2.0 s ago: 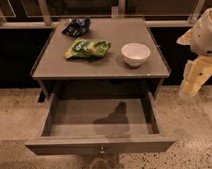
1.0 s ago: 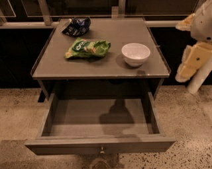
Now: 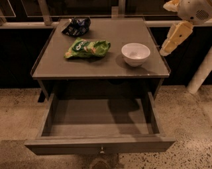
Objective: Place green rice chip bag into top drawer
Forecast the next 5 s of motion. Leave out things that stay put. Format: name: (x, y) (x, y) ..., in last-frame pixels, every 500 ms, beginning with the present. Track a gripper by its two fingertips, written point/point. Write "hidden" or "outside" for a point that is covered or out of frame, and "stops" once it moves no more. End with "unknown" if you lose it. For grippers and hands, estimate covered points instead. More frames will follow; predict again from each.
robot gripper with yellow fingers: (162, 54)/(164, 6) (158, 55)/(163, 9) (146, 54)/(151, 12) (135, 53)/(140, 14) (130, 53)/(134, 17) (125, 50)/(131, 17) (121, 47)/(127, 17) (114, 46)/(120, 17) (109, 47)/(114, 20) (104, 48)/(107, 23) (100, 50)/(103, 26)

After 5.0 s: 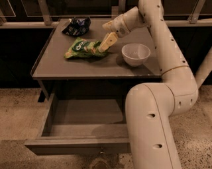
green rice chip bag: (87, 49) (86, 48) (83, 47) (81, 44) (81, 42) (80, 41) (80, 41) (85, 42) (91, 44) (90, 45) (89, 47)
robot gripper with yellow fingers: (100, 50)/(103, 26) (98, 52)/(100, 29) (96, 53)/(98, 33) (94, 53)/(96, 36) (93, 51)/(94, 39) (93, 49)/(93, 40) (93, 49)/(93, 41) (98, 50)/(98, 41) (104, 48)/(103, 40) (104, 47)/(102, 39) (103, 48)/(101, 39)

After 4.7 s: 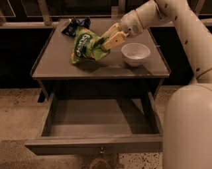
green rice chip bag: (89, 45) (89, 48) (89, 50) (92, 53) (99, 62) (102, 76) (102, 82) (102, 84) (101, 90) (102, 98) (105, 105)
robot gripper with yellow fingers: (103, 47)/(101, 38) (103, 48)/(101, 40) (103, 50)/(101, 41) (105, 52)/(103, 43) (108, 60)/(108, 50) (109, 73)/(109, 63) (109, 79)/(111, 70) (110, 84)/(111, 76) (111, 94)/(113, 87) (113, 102)/(115, 96) (115, 106)/(118, 100)

